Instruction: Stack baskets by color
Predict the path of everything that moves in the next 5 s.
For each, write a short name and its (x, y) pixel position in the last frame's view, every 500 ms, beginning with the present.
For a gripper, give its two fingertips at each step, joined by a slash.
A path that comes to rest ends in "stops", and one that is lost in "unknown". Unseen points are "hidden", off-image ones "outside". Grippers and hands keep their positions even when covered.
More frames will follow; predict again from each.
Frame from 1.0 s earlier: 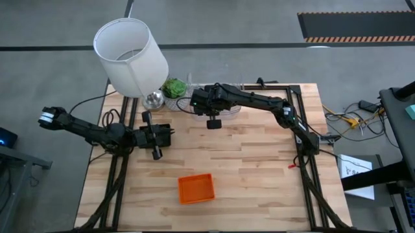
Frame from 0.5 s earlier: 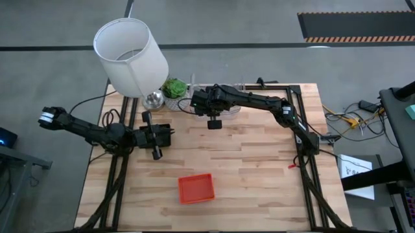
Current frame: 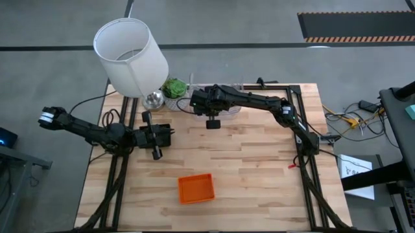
robot's left gripper: (173, 129)/(174, 130) (173, 129)/(174, 130) (173, 129)/(174, 130) (173, 129)/(174, 130) (173, 129)/(174, 130) (174, 130)/(175, 131) (176, 134)/(176, 135) (167, 153)/(167, 154) (161, 150)/(161, 151) stops
robot's right gripper: (209, 109)/(209, 109) (210, 109)/(210, 105) (208, 106)/(208, 103) (191, 107)/(191, 107) (191, 120)/(191, 120) (191, 110)/(191, 110) (203, 129)/(203, 129) (229, 131)/(229, 131) (248, 128)/(248, 128) (257, 127)/(257, 127) (262, 124)/(262, 124)

